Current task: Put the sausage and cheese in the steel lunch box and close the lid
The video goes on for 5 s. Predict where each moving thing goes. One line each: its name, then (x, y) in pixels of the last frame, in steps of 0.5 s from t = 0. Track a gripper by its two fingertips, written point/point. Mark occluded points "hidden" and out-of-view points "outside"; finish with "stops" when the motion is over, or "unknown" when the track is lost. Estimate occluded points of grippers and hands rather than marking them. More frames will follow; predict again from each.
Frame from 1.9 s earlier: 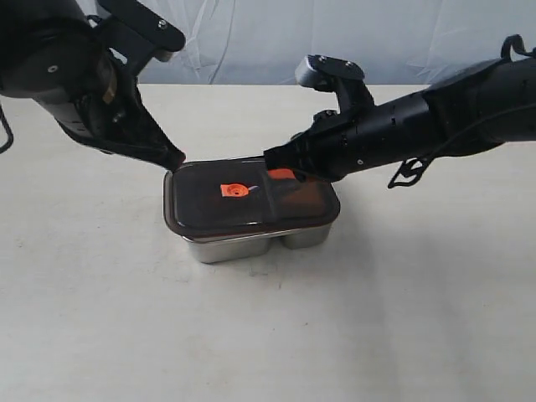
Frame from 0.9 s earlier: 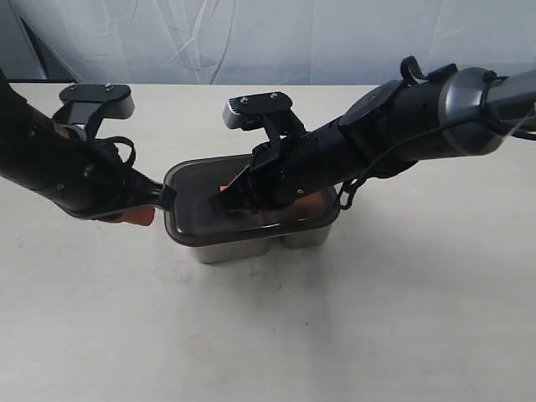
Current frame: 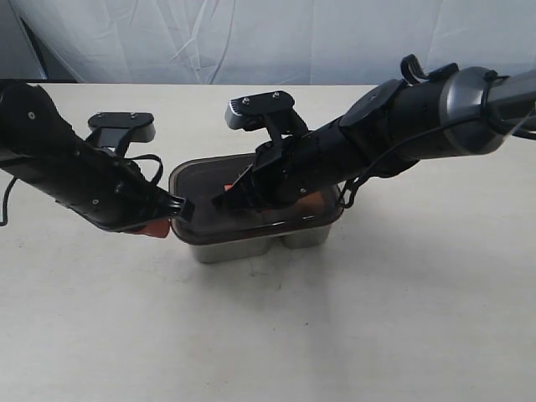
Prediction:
dark translucent lid with orange valve: (255, 197) (259, 196) (260, 196) (260, 196) (260, 195) (260, 196) (260, 196) (260, 195) (260, 195) (264, 194) (270, 193)
steel lunch box: (255, 214) (259, 213) (260, 213) (260, 213) (260, 213) (260, 213) (260, 213) (260, 213) (260, 213) (264, 212) (270, 210)
robot's left gripper: (169, 230)/(169, 230) (172, 229)/(173, 229) (149, 190)/(149, 190) (185, 163)/(186, 163) (198, 184)/(199, 184) (205, 196)/(206, 196) (205, 191)/(205, 191) (187, 200)/(187, 200) (150, 219)/(151, 219) (172, 224)/(172, 224) (177, 222)/(177, 222)
robot's right gripper: (232, 202)/(232, 202) (234, 199)/(234, 199) (281, 160)/(281, 160) (288, 173)/(288, 173) (289, 197)/(289, 197) (286, 199)/(286, 199) (289, 192)/(289, 192) (293, 182)/(293, 182) (297, 171)/(297, 171) stops

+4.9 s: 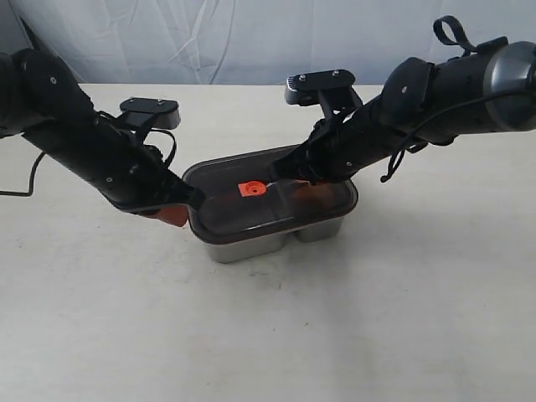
robot's left gripper: (185, 219)/(186, 219) (187, 181)/(187, 181) (197, 210)/(198, 210) (204, 207)/(204, 207) (207, 195)/(207, 195) (191, 160)/(191, 160) (174, 173)/(175, 173) (195, 155)/(195, 155) (228, 183)/(228, 183) (232, 188)/(232, 188) (230, 194)/(230, 194)
robot's right gripper: (297, 175)/(297, 175) (316, 160)/(316, 160) (318, 168)/(318, 168) (318, 190)/(318, 190) (317, 183)/(317, 183) (342, 159)/(342, 159) (346, 160)/(346, 160) (343, 169)/(343, 169) (336, 180)/(336, 180) (333, 187)/(333, 187) (332, 195)/(332, 195)

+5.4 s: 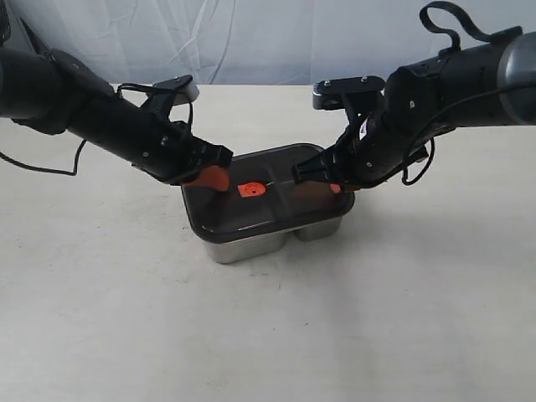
robot's left gripper: (229, 187)/(229, 187) (224, 183)/(225, 183) (175, 118)/(175, 118) (169, 159)/(169, 159) (165, 154)/(165, 154) (165, 154)/(165, 154) (165, 154)/(165, 154) (165, 154)/(165, 154) (165, 154)/(165, 154) (165, 154)/(165, 154) outside
robot's right gripper: (335, 186)/(335, 186) (346, 137)/(346, 137) (407, 118)/(407, 118) (412, 168)/(412, 168) (417, 174)/(417, 174) outside outside outside outside outside outside

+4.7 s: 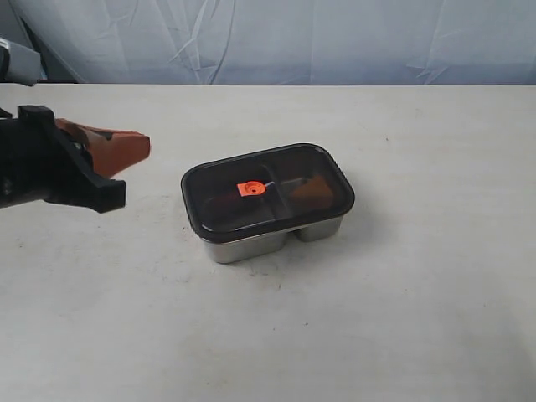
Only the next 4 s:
robot's left gripper: (147, 141)/(148, 141) outside outside outside outside outside outside stops

